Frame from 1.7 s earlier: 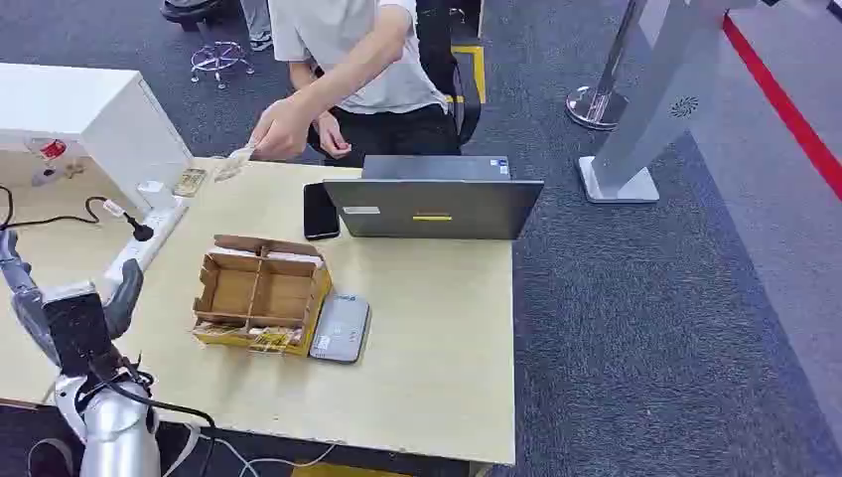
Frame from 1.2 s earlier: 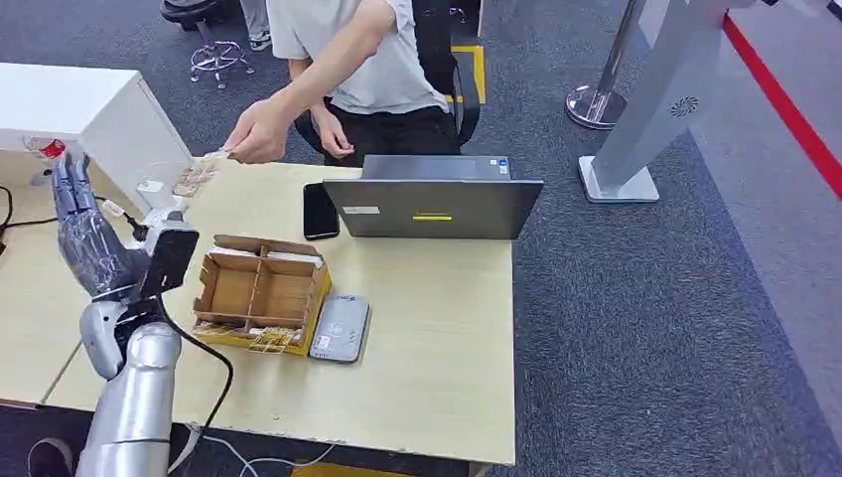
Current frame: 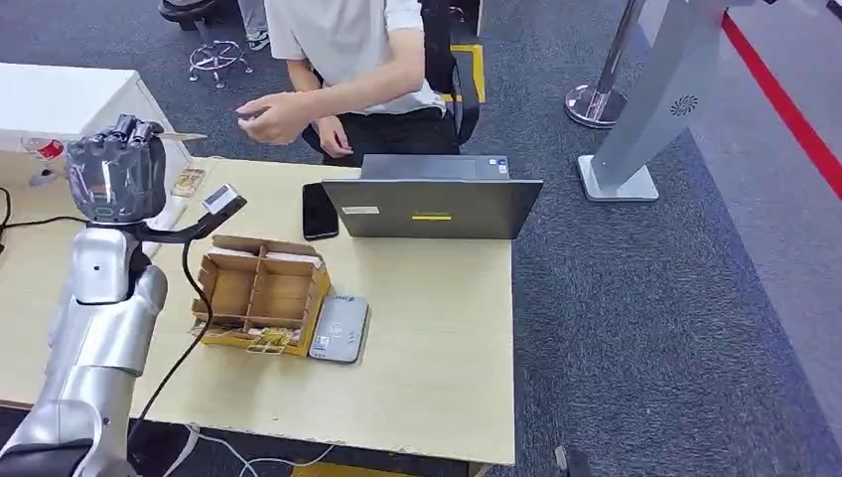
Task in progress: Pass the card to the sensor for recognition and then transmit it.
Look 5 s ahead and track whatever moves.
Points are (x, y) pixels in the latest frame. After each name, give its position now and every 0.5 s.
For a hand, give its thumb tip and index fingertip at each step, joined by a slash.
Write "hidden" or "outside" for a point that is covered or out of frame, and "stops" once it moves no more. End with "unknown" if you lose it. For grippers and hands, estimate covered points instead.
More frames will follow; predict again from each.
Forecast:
printed beige card: (180, 136) (263, 169) (345, 202) (396, 233) (398, 262) (380, 293) (348, 329) (318, 340) (291, 332) (282, 318) (293, 310)
left robot hand: (160, 140)/(155, 127) (244, 172)/(241, 158) (327, 204)/(327, 190) (379, 232)/(386, 220) (382, 260)/(392, 250) (365, 291)/(374, 280) (335, 327)/(344, 315) (305, 338)/(313, 326) (276, 330)/(283, 319) (262, 319)/(263, 308) (275, 312)/(277, 301)
human hand on the right: (238, 111)/(241, 124) (306, 117)/(308, 128) (374, 124)/(375, 132) (380, 116)/(382, 127) stops
human hand on the left: (346, 145)/(351, 153) (367, 134)/(369, 146) (388, 122)/(387, 140) (383, 119)/(386, 133) stops

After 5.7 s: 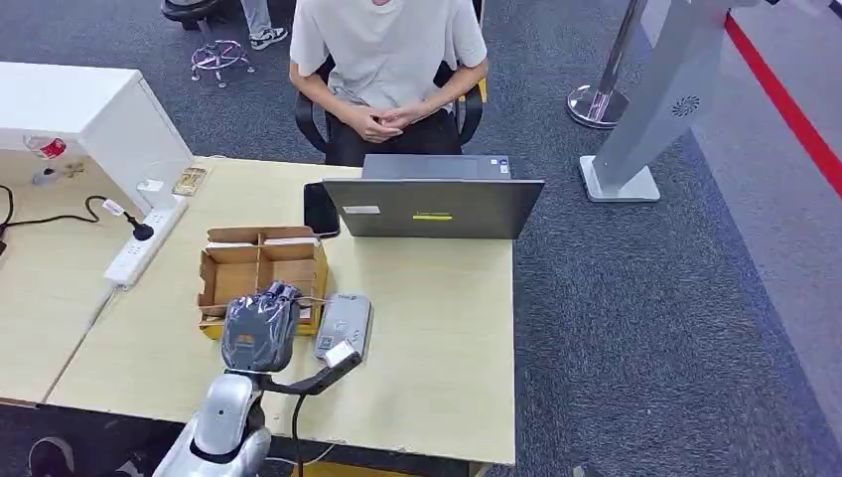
printed beige card: (309, 299) (331, 306) (352, 312) (349, 314) (345, 314) (345, 318) (346, 323) (333, 300) (302, 235) (269, 175) (233, 131)
left robot hand: (293, 303)/(297, 291) (315, 308)/(321, 297) (338, 314)/(344, 302) (334, 312)/(340, 300) (330, 312)/(335, 300) (331, 315)/(337, 302) (333, 319)/(338, 305) (321, 297)/(325, 283) (286, 236)/(288, 221) (253, 179)/(253, 164) (222, 137)/(221, 123)
human hand on the right: (378, 115)/(378, 125) (419, 129)/(410, 140) (460, 143)/(442, 155) (407, 124)/(403, 136) (379, 116)/(383, 128) (379, 120)/(384, 132) (380, 125)/(385, 138) (368, 126)/(370, 144) (336, 120)/(332, 152) (301, 116)/(293, 153) (252, 114)/(252, 130)
human hand on the left: (387, 113)/(400, 132) (372, 131)/(377, 147) (358, 149)/(354, 162) (379, 127)/(382, 146) (390, 119)/(396, 139) (388, 125)/(394, 143) (386, 130)/(393, 147) (384, 134)/(392, 150) stops

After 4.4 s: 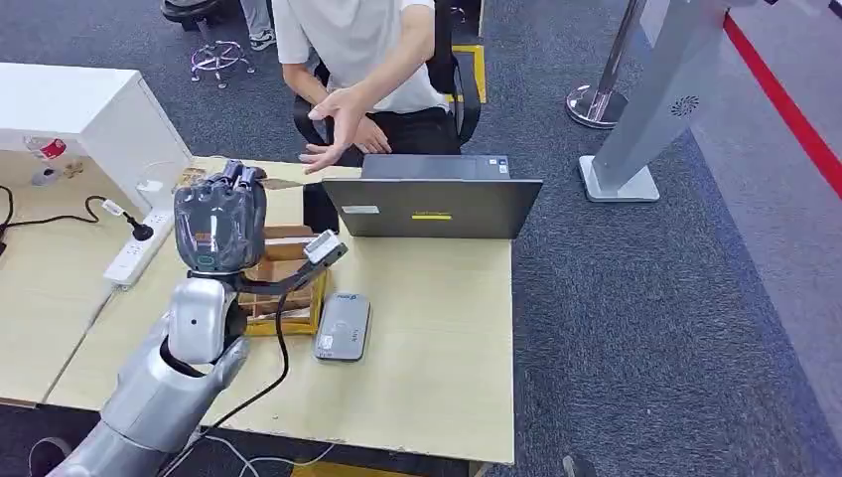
printed beige card: (276, 183) (241, 140) (246, 148) hidden (261, 192) stops
left robot hand: (259, 187)/(259, 173) (228, 146)/(227, 131) (237, 157)/(233, 103) (285, 202)/(279, 121) (325, 256)/(331, 181) (316, 310)/(324, 236) (296, 362)/(304, 289) (277, 347)/(279, 272) (264, 340)/(262, 266) (257, 336)/(251, 262) (260, 332)/(255, 260)
human hand on the right: (311, 116)/(301, 158) (262, 114)/(260, 135) (256, 141)/(259, 152) (279, 168)/(279, 181) (273, 168)/(272, 183) (264, 183)/(259, 200) (255, 202)/(245, 220) (260, 208)/(251, 226) stops

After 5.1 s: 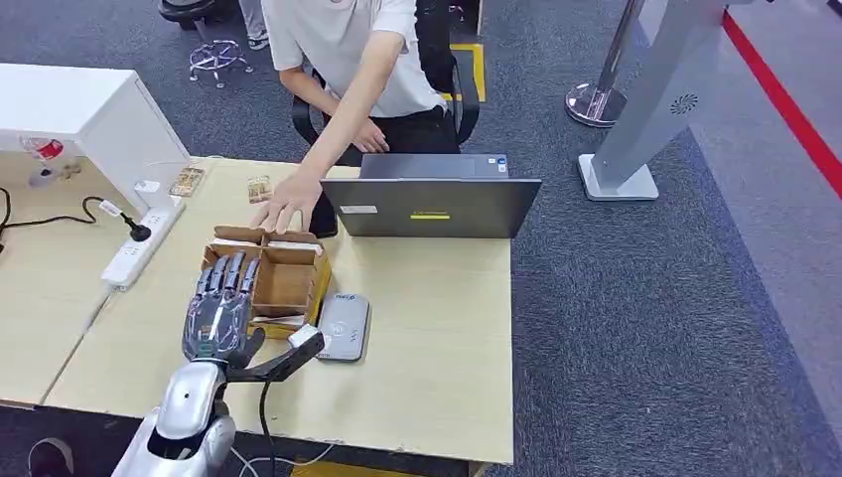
left robot hand: (261, 331)/(255, 260) (262, 332)/(258, 264) (261, 333)/(257, 265) (261, 335)/(257, 265) (262, 331)/(259, 260) (264, 321)/(261, 267) (266, 310)/(264, 288) (265, 305)/(265, 291) (260, 295)/(261, 280) (255, 284)/(257, 268) (247, 238)/(251, 223)

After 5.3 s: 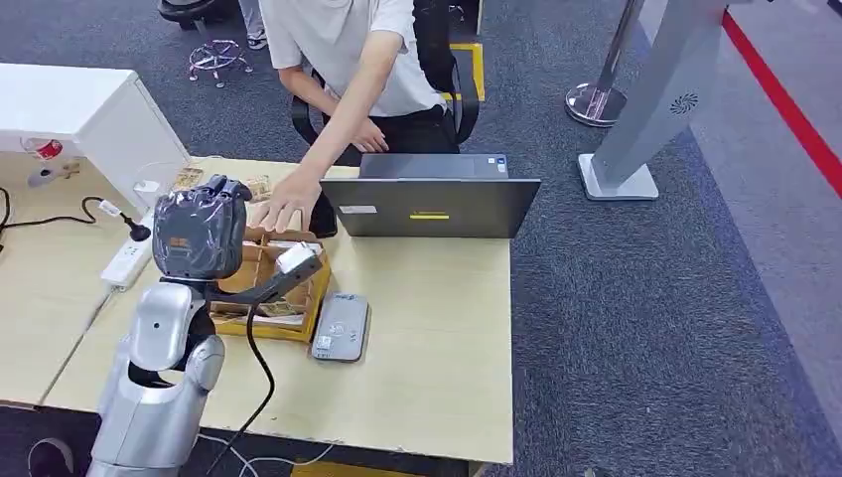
printed yellow card: (272, 308) (272, 308) (272, 313) (272, 320) hidden hidden hidden (264, 324) stops
left robot hand: (242, 206)/(246, 191) (253, 225)/(254, 186) (287, 292)/(286, 221) (304, 333)/(312, 264) (302, 363)/(312, 294) (296, 372)/(307, 303) (274, 359)/(281, 289) (240, 333)/(236, 261) (243, 331)/(239, 260) (248, 334)/(245, 264) (253, 338)/(250, 268)
human hand on the right: (259, 209)/(250, 228) (258, 230)/(252, 251) (259, 265)/(259, 294) (259, 277)/(261, 308) (250, 296)/(255, 319) (250, 264)/(252, 283) (263, 202)/(257, 224) (267, 216)/(259, 233) stops

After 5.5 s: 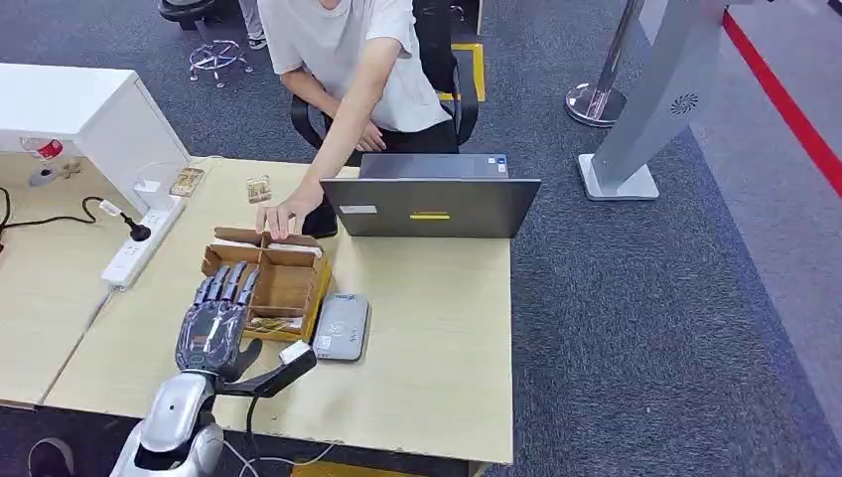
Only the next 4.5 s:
printed yellow card: (264, 324) (264, 324) (264, 324) (264, 324) (264, 325) (266, 324) (267, 321) (266, 311) (266, 291) (266, 270)
left robot hand: (258, 341)/(255, 271) (258, 342)/(256, 272) (259, 344)/(257, 274) (259, 346)/(258, 277) (256, 336)/(256, 297) (253, 328)/(254, 310) (253, 325)/(254, 310) (248, 313)/(250, 299) (245, 292)/(247, 279) (243, 270)/(244, 257)

